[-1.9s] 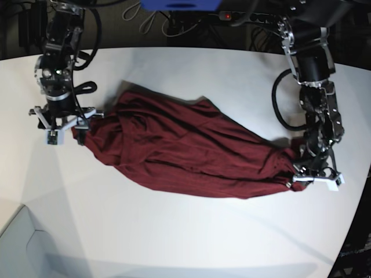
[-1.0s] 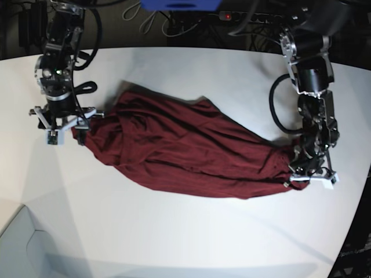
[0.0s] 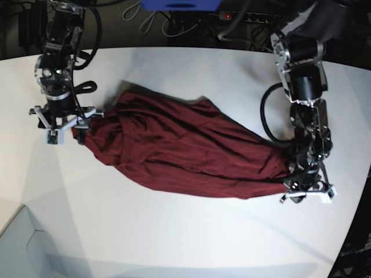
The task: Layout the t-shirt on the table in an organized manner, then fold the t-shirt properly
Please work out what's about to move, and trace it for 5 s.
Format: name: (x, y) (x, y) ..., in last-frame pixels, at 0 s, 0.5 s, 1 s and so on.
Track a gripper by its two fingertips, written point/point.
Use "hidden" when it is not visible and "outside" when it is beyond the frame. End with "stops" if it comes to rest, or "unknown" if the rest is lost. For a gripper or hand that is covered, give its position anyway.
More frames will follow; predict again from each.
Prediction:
dark red long-sleeved t-shirt: (187, 149) (187, 149) (187, 149) (187, 149) (187, 150) (190, 152) (193, 155) (194, 156) (194, 156) (193, 155) (191, 151)
robot's left gripper: (299, 200)/(295, 204) (287, 193)/(274, 202) (286, 182)/(271, 193) (283, 190)/(269, 202) (277, 196)/(276, 196) (282, 239)/(282, 239) (279, 238)/(264, 247) (305, 189)/(288, 195) (319, 144)/(304, 152) (336, 131)/(320, 137) (360, 136)/(344, 143)
robot's right gripper: (82, 145)/(63, 143) (85, 145)/(66, 144) (85, 145)/(66, 144) (87, 141)/(69, 140) (87, 141)/(68, 140) (87, 141)/(68, 140) (86, 139)/(67, 138) (86, 132)/(67, 131) (129, 113)/(109, 116) (135, 99)/(118, 101) (122, 87)/(120, 87)

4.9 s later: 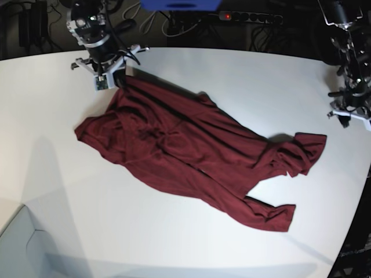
dark red long-sleeved t-shirt: (192, 152) (190, 149) (190, 148) (190, 147) (190, 147) (190, 147) (191, 146) (197, 142) (201, 139) stops
robot's left gripper: (357, 123)/(343, 131) (332, 154)/(315, 161) (313, 148)/(290, 154) (326, 129)/(304, 137) (317, 138)/(294, 145) (313, 139)/(312, 139) (355, 130)/(354, 130) outside outside outside/(361, 117) outside/(361, 125)
robot's right gripper: (123, 87)/(122, 87) (121, 85)/(119, 85) (126, 79)/(114, 81) (126, 79)/(113, 82) (126, 79)/(114, 81) (126, 79)/(114, 81) (127, 80)/(114, 82) (126, 83)/(114, 86) (127, 84)/(114, 86) (127, 84)/(115, 87) (129, 95)/(108, 99)

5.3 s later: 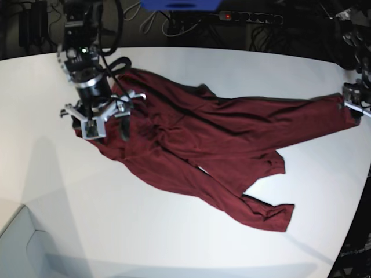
robot's left gripper: (370, 115)/(355, 119) outside/(359, 114) outside/(363, 118) outside/(362, 116) outside/(359, 114) outside/(359, 114) outside/(358, 115) outside/(361, 133) (365, 153)/(349, 159) (296, 159)/(267, 161) (286, 160)/(259, 161)
robot's right gripper: (127, 141)/(105, 144) (131, 158)/(111, 161) (154, 147)/(135, 152) (135, 160)/(115, 163) (138, 150)/(119, 153) (140, 149)/(132, 152) (138, 154)/(137, 154) (119, 120)/(117, 121) (87, 102)/(86, 103) (86, 100)/(85, 101) (85, 104)/(84, 104)

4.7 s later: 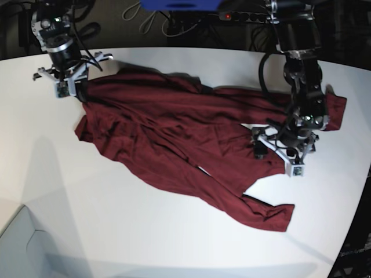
dark red long-sleeved t-shirt: (195, 136) (195, 136) (201, 137) (206, 138) (213, 138) (218, 137) (215, 134) (215, 134) (217, 135) (220, 134) (218, 129)
robot's left gripper: (284, 156)/(256, 156) (284, 160)/(257, 163) (282, 158)/(271, 159) (320, 160)/(319, 160) (356, 136)/(356, 136) (363, 129)/(363, 129) outside/(363, 141) (311, 175)/(298, 181) (301, 174)/(287, 178) (337, 160)/(325, 166) (353, 162)/(341, 168)
robot's right gripper: (85, 101)/(84, 101) (85, 104)/(84, 104) (84, 104)/(83, 104) (76, 112)/(75, 112) (78, 112)/(77, 112) (75, 105)/(74, 105) (75, 104)/(74, 105) (75, 104)/(74, 104) (75, 105)/(74, 105) (77, 100)/(76, 100) (81, 84)/(80, 84)

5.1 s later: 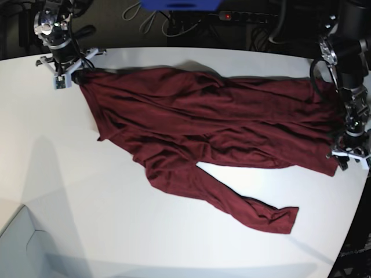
dark red long-sleeved t-shirt: (218, 128) (218, 127) (218, 127) (218, 127) (217, 129) (214, 139) (209, 144) (208, 146) (208, 146) (206, 145) (203, 143)
robot's left gripper: (355, 165)/(343, 172) (328, 189)/(314, 194) (324, 165)/(311, 170) (331, 161)/(317, 165) (329, 155)/(316, 160) (321, 176)/(309, 183) (335, 213)/(322, 220) (327, 168)/(312, 171) (325, 150)/(312, 154) (325, 154)/(312, 159) (323, 163)/(309, 167)
robot's right gripper: (81, 84)/(80, 84) (91, 86)/(81, 87) (75, 95)/(62, 94) (117, 144)/(116, 144) (124, 154)/(123, 154) (106, 183)/(105, 183) (71, 198)/(71, 198) (95, 177)/(95, 177) (96, 152)/(95, 152) (89, 117)/(89, 117) (78, 98)/(77, 98)

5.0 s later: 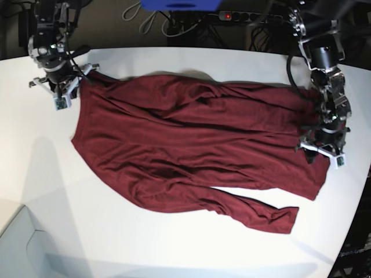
dark red long-sleeved t-shirt: (203, 143) (203, 142) (206, 137) (206, 137) (206, 136) (207, 136) (207, 135) stops
robot's left gripper: (322, 160)/(308, 165) (325, 137)/(311, 140) (366, 127)/(352, 133) (350, 130)/(339, 138) (341, 135)/(338, 137) (350, 139)/(350, 140) (341, 115)/(340, 116) (311, 111)/(309, 111) (303, 108)/(302, 108) (305, 102)/(297, 102) outside/(358, 133)
robot's right gripper: (77, 98)/(76, 98) (74, 137)/(73, 137) (100, 145)/(99, 145) (103, 135)/(102, 135) (103, 132)/(102, 132) (103, 132)/(102, 132) (103, 132)/(103, 132) (104, 132)/(103, 132) (104, 132)/(103, 132) (107, 132)/(106, 132) (106, 135)/(105, 135)

